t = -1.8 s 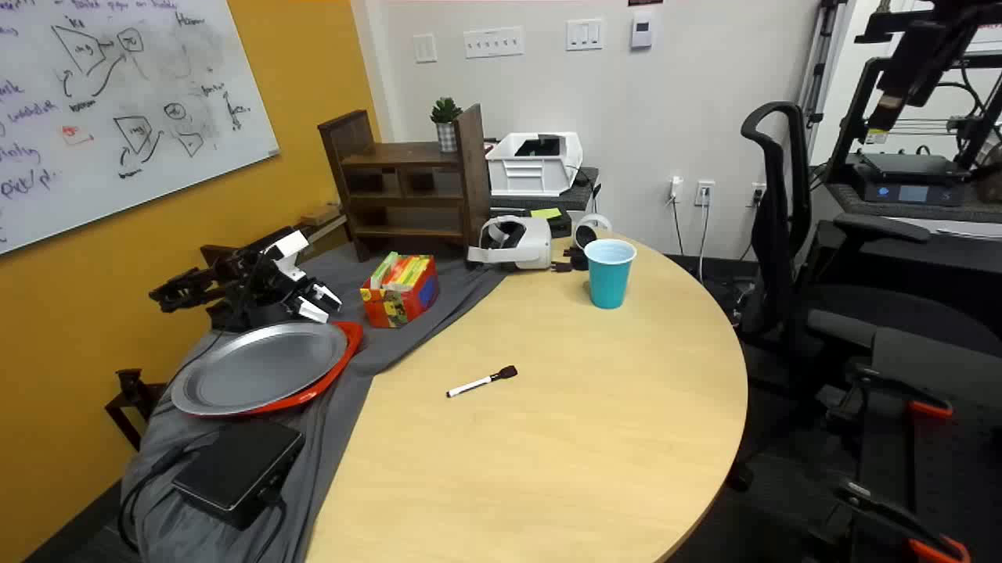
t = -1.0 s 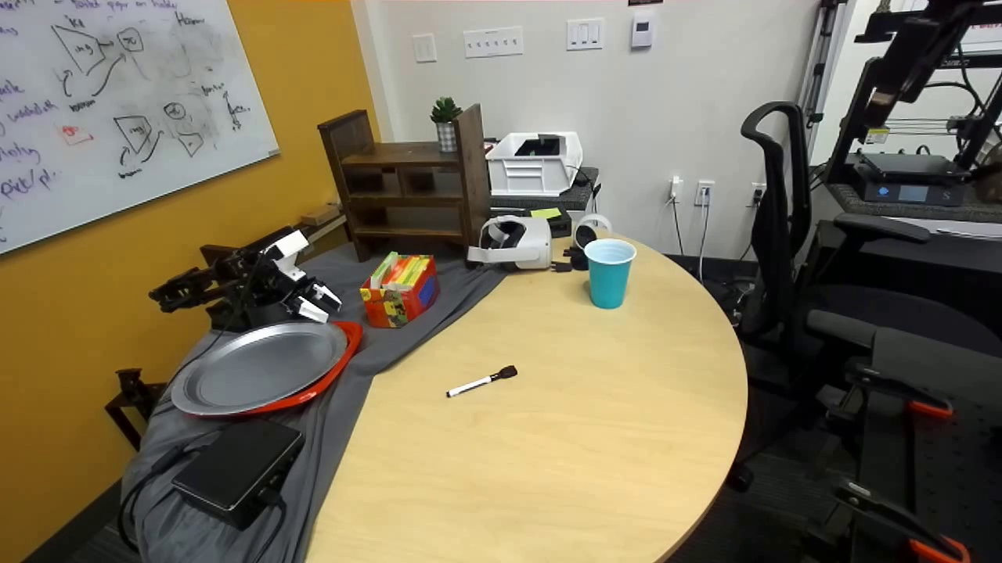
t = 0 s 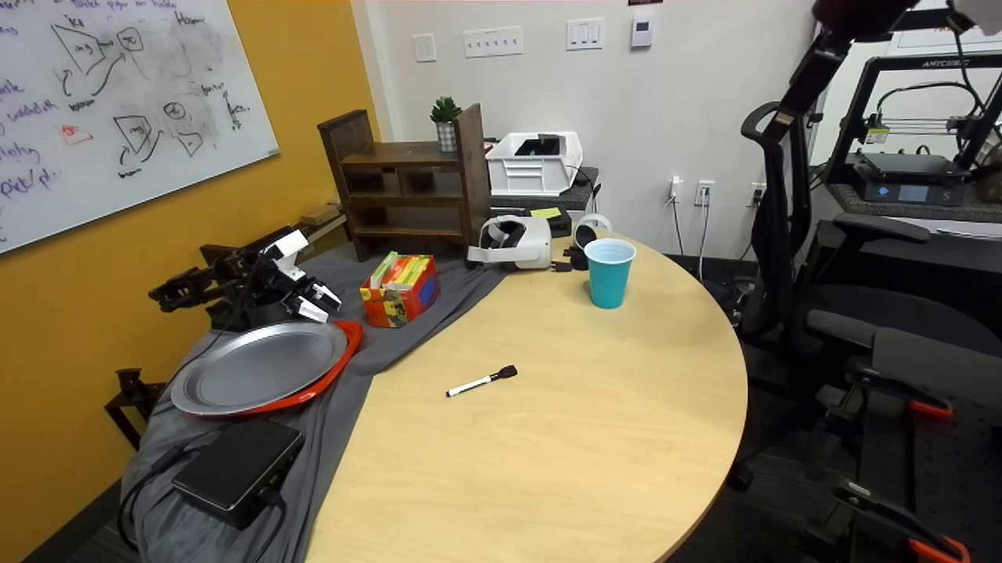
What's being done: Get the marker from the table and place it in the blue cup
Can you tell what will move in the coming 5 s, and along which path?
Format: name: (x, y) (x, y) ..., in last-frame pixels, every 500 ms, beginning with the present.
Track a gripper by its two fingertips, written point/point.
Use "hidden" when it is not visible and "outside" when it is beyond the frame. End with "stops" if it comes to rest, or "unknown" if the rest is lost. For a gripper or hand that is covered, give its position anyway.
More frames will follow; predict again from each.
gripper: (782, 108)/(768, 138) (729, 144)/(734, 181) (687, 169)/(706, 209) (637, 183)/(662, 225) (595, 206)/(622, 247) (580, 215)/(607, 256) (574, 213)/(601, 255) (557, 226)/(587, 266) (532, 247)/(565, 285) (518, 273)/(549, 309) (504, 291)/(536, 326)

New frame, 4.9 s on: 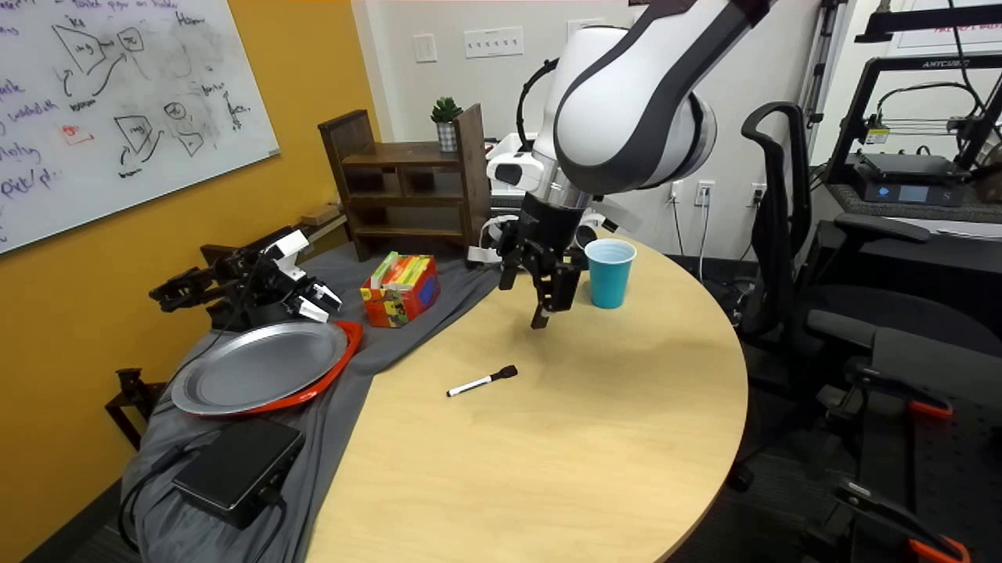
gripper: (506, 289)/(537, 325) (497, 301)/(527, 335) (487, 318)/(516, 351) (489, 335)/(516, 366) (489, 351)/(517, 379) (487, 360)/(515, 388) (486, 366)/(510, 388) (484, 369)/(508, 391) (484, 378)/(499, 392) (486, 382)/(489, 385) (482, 376)/(485, 379)

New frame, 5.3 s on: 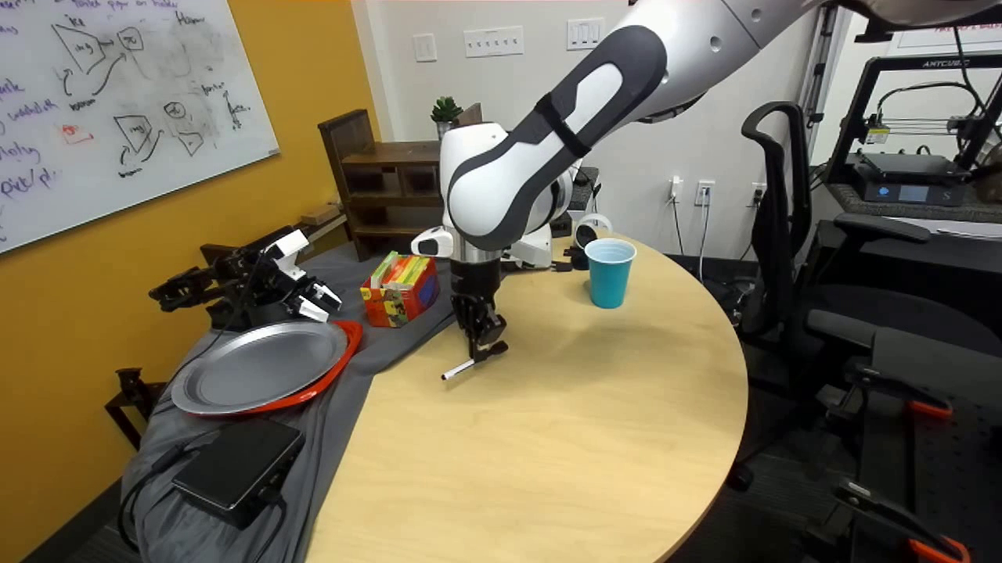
white marker with black cap: (474, 361) (473, 314) (498, 283) (536, 241) (584, 197) (631, 170) (652, 164) (657, 172) (657, 180) (651, 185) (644, 195)
gripper: (476, 356)/(479, 359) (472, 311)/(476, 314) (497, 280)/(501, 283) (531, 239)/(535, 242) (586, 192)/(590, 195) (633, 162)/(638, 164) (652, 159)/(657, 161) (655, 169)/(660, 171) (655, 175)/(660, 177) (647, 181)/(652, 182) (641, 192)/(646, 193)

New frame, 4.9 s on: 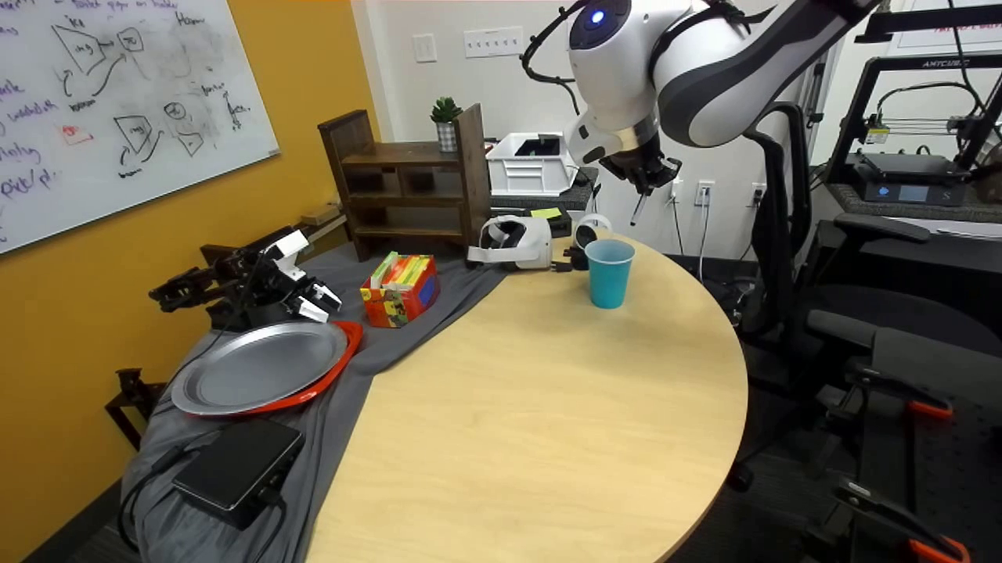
white marker with black cap: (645, 194) (639, 200) (632, 207) (626, 216) (622, 226) (619, 236) (618, 244) (616, 254) (613, 268) stops
gripper: (641, 190)/(647, 192) (637, 198)/(643, 199) (628, 203)/(634, 204) (624, 212)/(629, 213) (620, 220)/(625, 221) (617, 229)/(622, 230) (617, 236)/(622, 236) (612, 238)/(629, 241) (598, 233)/(639, 240) (589, 222)/(632, 231) (582, 205)/(625, 216)

